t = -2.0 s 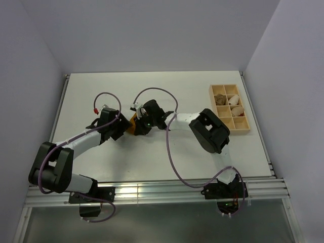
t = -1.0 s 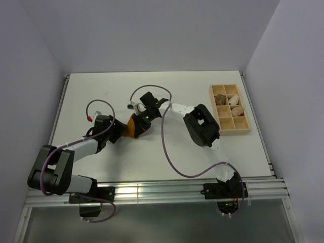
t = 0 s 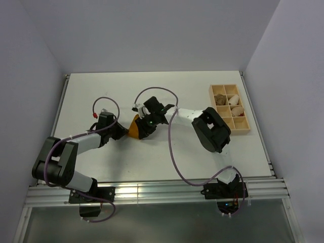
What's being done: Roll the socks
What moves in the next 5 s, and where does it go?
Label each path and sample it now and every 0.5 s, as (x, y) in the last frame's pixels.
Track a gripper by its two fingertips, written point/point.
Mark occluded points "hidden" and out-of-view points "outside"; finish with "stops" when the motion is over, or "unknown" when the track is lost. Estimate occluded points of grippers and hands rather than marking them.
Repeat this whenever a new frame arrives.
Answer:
mustard orange socks: (136, 128) (141, 129) (143, 129) (144, 129) (145, 129) (145, 128) (142, 127) (140, 128) stops
robot's left gripper: (126, 132)/(127, 130) (130, 132)/(131, 131) (131, 132)/(132, 131) (132, 132)/(133, 132) (132, 132)/(133, 132) (133, 132)/(134, 131) (127, 135)/(135, 129) (122, 135)/(130, 127) (126, 133)/(132, 126) (128, 133)/(133, 128) (132, 132)/(133, 131)
robot's right gripper: (140, 138)/(143, 136) (138, 138)/(144, 129) (133, 142)/(138, 132) (136, 142)/(140, 135) (138, 140)/(140, 136) (139, 139)/(141, 136) (139, 135)/(139, 135) (136, 133)/(137, 133) (137, 134)/(137, 134) (137, 137)/(137, 137) (139, 138)/(139, 138)

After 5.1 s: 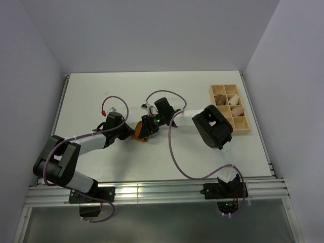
robot's left gripper: (133, 132)/(134, 131) (134, 132)/(135, 131) (134, 132)/(135, 131) (134, 132)/(136, 131) (133, 133)/(137, 130) (126, 133)/(135, 125) (124, 135)/(131, 128) (127, 136)/(133, 129) (131, 133)/(134, 130) (134, 131)/(136, 130) (135, 131)/(136, 130)
robot's right gripper: (139, 138)/(142, 137) (145, 138)/(152, 133) (139, 141)/(145, 132) (142, 142)/(145, 136) (143, 139)/(143, 139) (140, 137)/(141, 137) (140, 136)/(140, 136) (140, 137)/(140, 137) (140, 138)/(141, 137) (143, 138)/(148, 135) (143, 139)/(150, 130)

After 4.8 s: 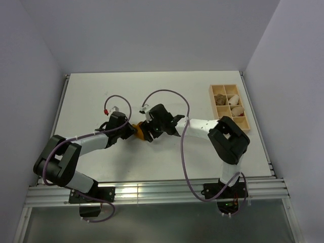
mustard orange socks: (140, 131) hidden (142, 129) (142, 128) (141, 128) (137, 127) (134, 129) (134, 134) (134, 135) (135, 135) (138, 135)
robot's left gripper: (135, 131)/(136, 130) (135, 131)/(137, 129) (136, 131)/(138, 130) (136, 130)/(138, 129) (128, 134)/(137, 127) (121, 133)/(129, 125) (124, 134)/(131, 127) (124, 135)/(130, 128) (125, 138)/(131, 131) (129, 135)/(130, 134) (132, 134)/(133, 133)
robot's right gripper: (144, 139)/(152, 132) (140, 140)/(146, 130) (140, 143)/(145, 133) (143, 137)/(143, 136) (141, 134)/(141, 134) (137, 132)/(137, 132) (137, 135)/(137, 135) (137, 140)/(137, 140) (137, 140)/(137, 140) (138, 140)/(138, 140) (148, 140)/(154, 135)

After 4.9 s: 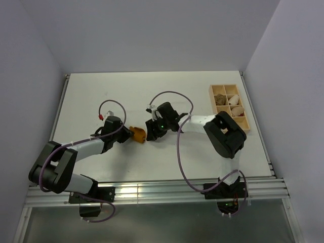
robot's left gripper: (132, 134)/(133, 133) (132, 133)/(133, 132) (133, 133)/(134, 132) (134, 133)/(135, 132) (128, 135)/(137, 128) (120, 137)/(127, 128) (121, 137)/(128, 129) (125, 139)/(131, 132) (127, 141)/(134, 134) (130, 138)/(133, 135) (133, 135)/(135, 133)
robot's right gripper: (147, 140)/(152, 136) (140, 143)/(147, 133) (139, 146)/(143, 136) (141, 140)/(142, 139) (140, 141)/(140, 141) (138, 140)/(138, 140) (138, 141)/(139, 140) (139, 143)/(140, 143) (139, 143)/(140, 144) (139, 143)/(140, 143) (144, 140)/(149, 138)

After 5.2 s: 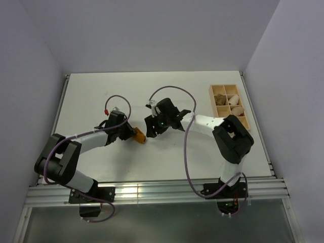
robot's left gripper: (134, 134)/(136, 132) (134, 133)/(137, 132) (134, 133)/(137, 132) (135, 133)/(137, 132) (134, 133)/(138, 132) (121, 128)/(132, 121) (96, 121)/(105, 111) (85, 118)/(96, 110) (86, 120)/(97, 112) stops
robot's right gripper: (146, 136)/(153, 131) (137, 141)/(143, 131) (139, 147)/(144, 137) (137, 143)/(143, 134) (140, 140)/(142, 137) (140, 140)/(141, 137) (144, 138)/(146, 136) (170, 126)/(173, 125) (221, 120)/(224, 121) (226, 126)/(229, 127) (223, 124)/(226, 125)

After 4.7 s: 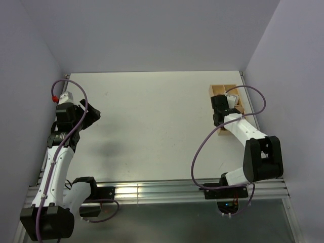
robot's left gripper: (87, 119)/(98, 112) (87, 120)/(99, 112) (88, 120)/(99, 113) (88, 120)/(100, 113) (88, 120)/(100, 113) (88, 120)/(100, 113) (89, 120)/(100, 113) (90, 121)/(101, 114) (89, 121)/(101, 114) (89, 122)/(101, 114) (80, 116)/(94, 106)
robot's right gripper: (223, 125)/(226, 126) (224, 123)/(227, 125) (223, 125)/(226, 126) (224, 123)/(229, 125) (224, 122)/(230, 124) (225, 125)/(227, 126) (223, 123)/(229, 126) (228, 112)/(232, 114) (227, 118)/(230, 120) (227, 119)/(230, 121) (241, 91)/(252, 99)

